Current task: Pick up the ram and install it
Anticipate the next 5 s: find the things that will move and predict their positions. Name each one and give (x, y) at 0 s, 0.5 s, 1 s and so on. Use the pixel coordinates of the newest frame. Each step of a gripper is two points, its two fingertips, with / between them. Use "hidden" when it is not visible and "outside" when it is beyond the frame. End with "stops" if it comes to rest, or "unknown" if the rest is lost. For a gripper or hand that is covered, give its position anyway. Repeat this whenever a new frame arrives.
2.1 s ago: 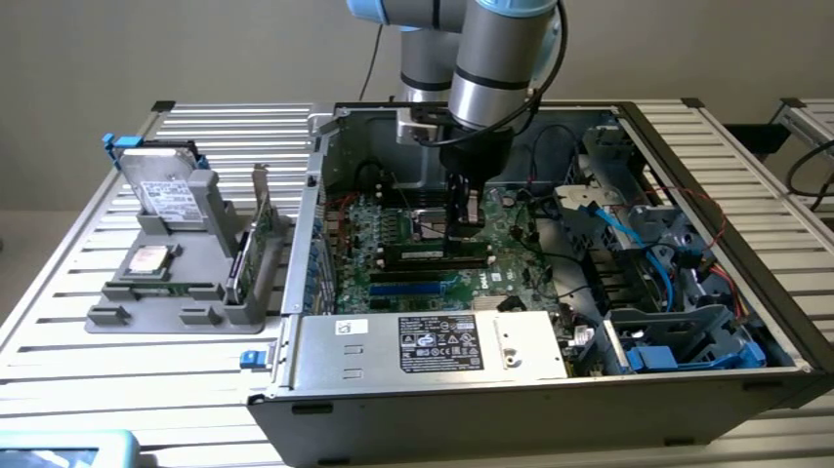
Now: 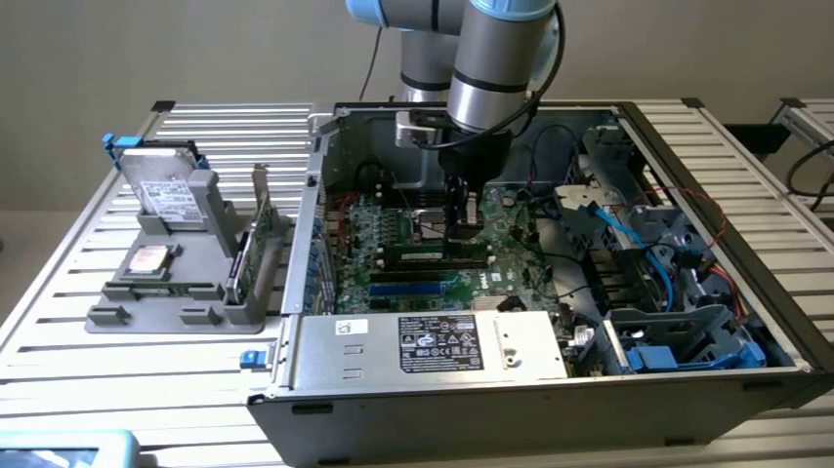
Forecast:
gripper: (450, 250)/(450, 252) (449, 249)/(450, 253) (449, 249)/(450, 254) (450, 248)/(451, 253) (451, 248)/(452, 253) (451, 247)/(453, 254) (452, 243)/(454, 253) (455, 241)/(456, 250) (461, 237)/(463, 246) stops

